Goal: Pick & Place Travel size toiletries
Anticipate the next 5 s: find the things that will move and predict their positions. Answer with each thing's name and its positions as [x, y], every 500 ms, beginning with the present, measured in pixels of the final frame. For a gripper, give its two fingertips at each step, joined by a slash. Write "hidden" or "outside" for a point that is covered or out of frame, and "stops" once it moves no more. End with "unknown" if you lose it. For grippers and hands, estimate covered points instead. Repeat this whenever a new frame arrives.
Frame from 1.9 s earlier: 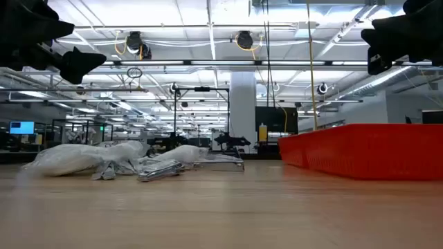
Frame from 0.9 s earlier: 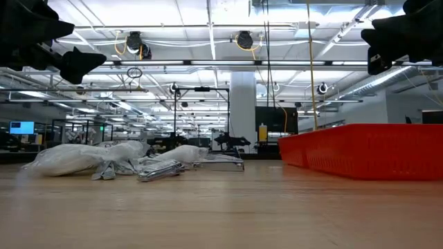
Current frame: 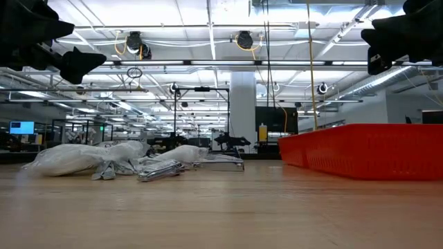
robot's left gripper: [108, 55]/[76, 27] [108, 55]/[76, 27] [108, 55]/[76, 27] [110, 50]/[86, 36] [111, 45]/[88, 22] [112, 77]/[110, 51] [96, 121]/[105, 117] [67, 149]/[73, 160] [67, 163]/[68, 171] [73, 167]/[74, 169] [82, 165]/[82, 165]

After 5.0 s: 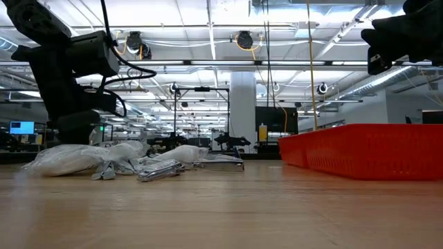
toothbrush with green bristles: hidden [99, 135] [85, 135] hidden hidden hidden hidden [71, 146] [148, 82] [223, 42] [271, 45]
large white plastic packet: [69, 160] [69, 160] [69, 160] [69, 160] [69, 160] [63, 160] [59, 161] stops
robot's left gripper: [82, 165]/[82, 165] [129, 115]/[129, 115] [130, 101]/[131, 101] [89, 149]/[89, 149] [91, 158]/[93, 158] [76, 168]/[84, 169] [71, 174]/[75, 176] [75, 163]/[76, 163] [146, 87]/[147, 87] [228, 45]/[228, 44] [272, 55]/[273, 54]
robot's right gripper: [376, 43]/[365, 49] [376, 42]/[365, 49] [376, 42]/[365, 49] [376, 42]/[365, 49] [376, 42]/[365, 49] [376, 42]/[365, 49] [376, 42]/[365, 49] [376, 43]/[365, 49] [375, 12]/[365, 22] [368, 19]/[360, 27] [329, 67]/[329, 75]

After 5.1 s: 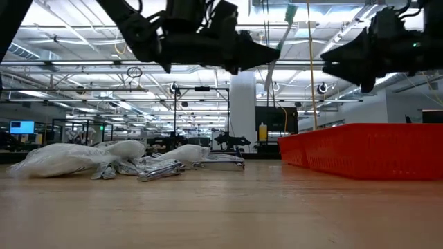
toothbrush with green bristles: [280, 47] [283, 58] [283, 62] [283, 65] [297, 66] [337, 86] [371, 88] [379, 109] hidden hidden hidden
robot's left gripper: [279, 55]/[279, 54] [282, 63]/[282, 63] [281, 68]/[281, 67] [279, 69]/[280, 69] [265, 57]/[274, 59] [234, 87]/[244, 90] [230, 91]/[240, 94] [232, 94]/[241, 96] [231, 96]/[240, 98] [210, 115]/[218, 118] [146, 129]/[153, 134]
robot's right gripper: [323, 66]/[323, 77] [283, 50]/[285, 64] [276, 55]/[278, 65] [277, 64]/[277, 64] [293, 59]/[293, 60] [329, 72]/[329, 73] [365, 94]/[366, 94] [372, 116]/[373, 116] [365, 119]/[371, 119] [311, 85]/[315, 89] [289, 71]/[291, 74]

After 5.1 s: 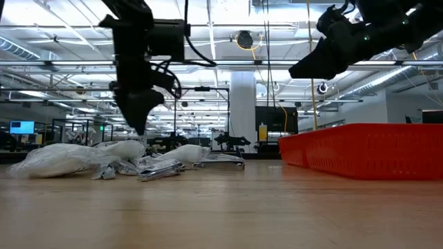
wrapped blue and white toothbrush: hidden hidden hidden hidden [187, 70] [226, 58] [251, 49] [271, 48] [276, 57] [274, 66] [281, 72]
robot's left gripper: [133, 128]/[140, 134] [77, 155]/[84, 163] [76, 169]/[80, 173] [92, 155]/[92, 155] [176, 83]/[176, 83] [233, 56]/[233, 56] [254, 51]/[254, 51] [272, 52]/[272, 52] [276, 59]/[276, 59] [275, 66]/[276, 64] [267, 54]/[272, 46]
robot's right gripper: [289, 69]/[290, 74] [292, 63]/[290, 69] [292, 65]/[290, 70] [292, 65]/[290, 71] [292, 65]/[290, 70] [288, 61]/[286, 67] [275, 49]/[274, 55] [271, 41]/[271, 50] [271, 42]/[271, 48] [271, 49]/[271, 50] [277, 57]/[278, 57]

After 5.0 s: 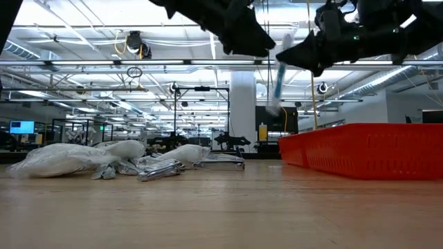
wrapped blue and white toothbrush: [281, 72] [330, 76] [361, 104] [363, 106] hidden hidden hidden hidden hidden hidden hidden
robot's left gripper: [267, 54]/[272, 46] [221, 84]/[230, 78] [208, 82]/[219, 77] [207, 84]/[218, 79] [207, 84]/[217, 80] [197, 97]/[207, 96] [169, 123]/[182, 120] [145, 137]/[163, 137] [137, 161]/[157, 164] [132, 164]/[149, 168] [145, 164]/[148, 165]
robot's right gripper: [277, 57]/[278, 57] [319, 71]/[319, 71] [347, 103]/[347, 103] [351, 106]/[353, 106] [352, 107]/[358, 107] [346, 106]/[353, 105] [298, 86]/[303, 88] [290, 84]/[295, 87] stops

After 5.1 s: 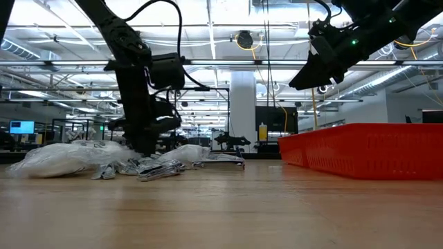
wrapped white toothbrush: [112, 149] [158, 105] [202, 72] [238, 45] [241, 39] [240, 40] [240, 42] [250, 55] [297, 76] [328, 100] [353, 120]
robot's left gripper: [147, 160]/[150, 160] [181, 98]/[183, 97] [229, 46]/[230, 45] [246, 25]/[246, 24] [248, 16]/[248, 14] [248, 18]/[249, 16] [248, 18]/[249, 16] [245, 18]/[251, 5] [220, 63]/[234, 59] [217, 71]/[230, 68] [217, 71]/[230, 68]
robot's right gripper: [290, 84]/[295, 87] [290, 84]/[295, 87] [275, 80]/[279, 84] [250, 59]/[253, 66] [242, 42]/[241, 51] [237, 42]/[237, 49] [236, 47]/[236, 47] [241, 62]/[241, 62] [301, 78]/[302, 78] [349, 112]/[349, 112] [360, 127]/[361, 127]

